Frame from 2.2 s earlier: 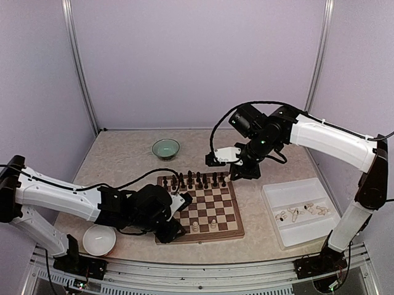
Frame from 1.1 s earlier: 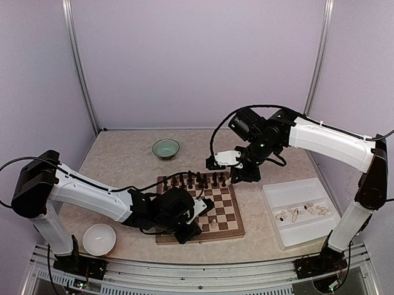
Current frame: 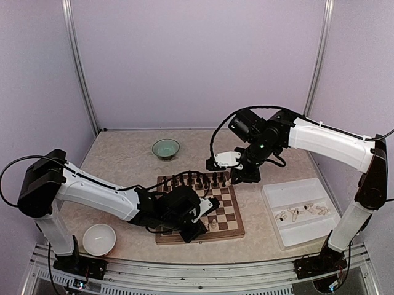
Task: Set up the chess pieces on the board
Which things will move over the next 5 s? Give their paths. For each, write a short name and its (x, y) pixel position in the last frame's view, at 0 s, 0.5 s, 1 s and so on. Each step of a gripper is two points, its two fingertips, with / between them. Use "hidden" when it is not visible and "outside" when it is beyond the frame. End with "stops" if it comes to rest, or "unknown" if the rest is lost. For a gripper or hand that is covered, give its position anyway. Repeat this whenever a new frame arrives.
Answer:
white chess queen: (229, 183) (218, 189) (206, 206) (204, 213) (204, 214) hidden hidden hidden (202, 211) (196, 221) hidden
robot's left gripper: (202, 227)/(205, 231) (187, 213)/(197, 225) (151, 190)/(164, 198) (151, 193)/(165, 201) (171, 200)/(184, 209) (199, 201)/(210, 211) (200, 199)/(210, 208) (201, 209)/(207, 215) (201, 206)/(204, 209) (194, 217)/(197, 220) (194, 221)/(196, 223)
robot's right gripper: (232, 183)/(232, 179) (224, 187)/(224, 184) (206, 207)/(205, 204) (204, 214)/(202, 206) (227, 187)/(226, 176) (265, 182)/(268, 170) (263, 178)/(266, 165) (263, 178)/(266, 166) (263, 179)/(266, 166) stops

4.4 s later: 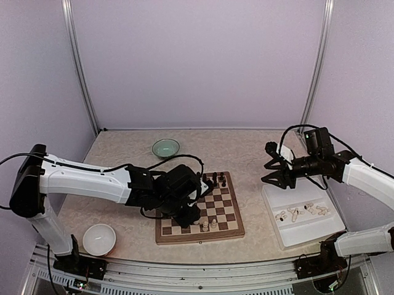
white chess pawn: (291, 211) (291, 211) (291, 211) (291, 211) (291, 211) (291, 211) hidden hidden hidden hidden (237, 179)
robot's left gripper: (195, 215)/(198, 217) (194, 220)/(197, 223) (191, 222)/(198, 229) (184, 207)/(193, 217) (217, 156)/(230, 165) (225, 174)/(237, 183) (227, 175)/(239, 184) (227, 180)/(239, 189) (229, 177)/(241, 186) (226, 176)/(238, 184) (215, 166)/(226, 169)
robot's right gripper: (263, 179)/(266, 167) (262, 181)/(265, 168) (262, 182)/(265, 170) (269, 172)/(272, 162) (289, 199)/(291, 194) (293, 210)/(295, 206) (292, 214)/(295, 209) (293, 216)/(295, 211) (292, 206)/(293, 204) (278, 183)/(279, 180) (240, 184)/(239, 181)

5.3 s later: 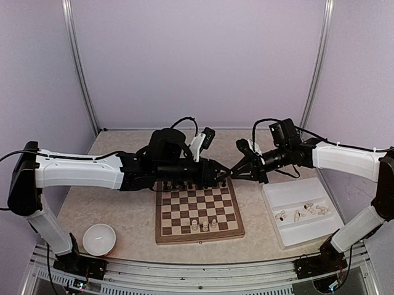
white chess pawn: (231, 173) hidden hidden hidden hidden (205, 199) hidden (98, 198) stops
robot's left gripper: (220, 170)/(230, 172) (221, 176)/(229, 177) (222, 176)/(228, 175) (222, 175)/(225, 175) (222, 175)/(223, 174) (210, 189)/(211, 189) (179, 209)/(180, 210) (158, 200)/(164, 200) (89, 181)/(99, 172) (91, 198)/(99, 190) (95, 200)/(101, 194)
robot's right gripper: (231, 177)/(231, 174) (223, 178)/(222, 175) (223, 177)/(223, 174) (223, 178)/(223, 174) (224, 181)/(223, 172) (232, 187)/(229, 173) (242, 187)/(240, 174) (241, 188)/(239, 176) (241, 189)/(239, 176) (242, 192)/(240, 180) (243, 195)/(240, 183)

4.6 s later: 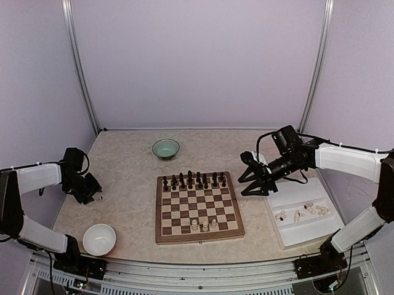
white chess queen: (195, 225) (195, 225) (195, 225) (195, 225) (195, 225) (195, 225) (195, 225) (195, 225) (198, 225) (201, 224) (203, 224)
white chess pawn: (98, 198) (98, 197) (113, 211) (145, 242) (145, 244) (145, 244) (145, 243) (146, 242) (151, 240) (154, 238) (155, 238)
robot's left gripper: (93, 198)/(100, 190) (96, 200)/(101, 194) (98, 195)/(101, 192) (104, 193)/(109, 190) (130, 187)/(138, 185) (129, 234)/(140, 232) (138, 244)/(148, 238) (141, 247)/(150, 240) (148, 240)/(155, 234) (154, 234)/(160, 230) (154, 236)/(162, 234)
robot's right gripper: (243, 194)/(240, 181) (243, 195)/(240, 183) (243, 197)/(239, 185) (242, 198)/(239, 187) (240, 201)/(236, 190) (238, 205)/(234, 194) (238, 206)/(234, 195) (239, 207)/(235, 196) (239, 208)/(235, 196) (239, 208)/(235, 197) (238, 211)/(233, 201)

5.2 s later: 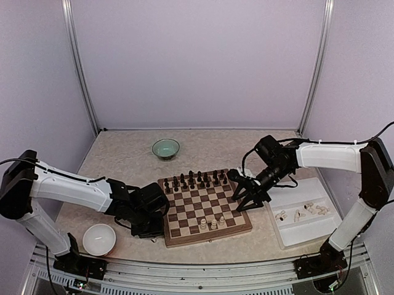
white chess pawn: (155, 238) (155, 240) (154, 241) hidden hidden hidden hidden hidden hidden (176, 221) hidden
robot's left gripper: (154, 236)/(162, 234) (154, 238)/(159, 238) (153, 239)/(156, 239) (148, 243)/(153, 244) (148, 242)/(153, 243) (159, 208)/(163, 208) (164, 213)/(168, 213) (169, 214)/(172, 215) (175, 216)/(182, 219) (177, 199)/(188, 202) (174, 215)/(184, 219)
robot's right gripper: (237, 211)/(233, 200) (236, 214)/(231, 203) (236, 214)/(231, 204) (235, 216)/(230, 205) (235, 216)/(230, 206) (235, 214)/(230, 204) (239, 207)/(236, 196) (240, 205)/(237, 193) (240, 204)/(238, 193) (244, 205)/(242, 194) (250, 198)/(249, 187)

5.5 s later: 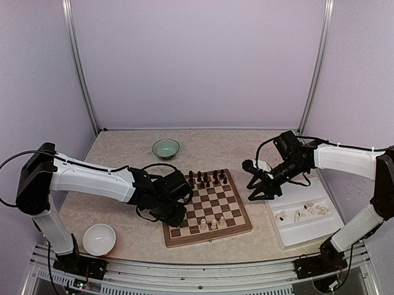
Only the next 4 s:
robot's left gripper: (176, 219)/(180, 221) (175, 223)/(179, 224) (173, 222)/(177, 224) (170, 217)/(177, 220) (173, 127)/(200, 136) (179, 135)/(204, 146) (186, 143)/(209, 157) (188, 147)/(212, 164) (192, 150)/(214, 167)
robot's right gripper: (250, 199)/(248, 188) (249, 199)/(248, 188) (249, 199)/(248, 188) (250, 198)/(248, 187) (271, 161)/(279, 143) (307, 189)/(312, 181) (312, 209)/(315, 204) (311, 216)/(314, 211) (314, 207)/(316, 204)

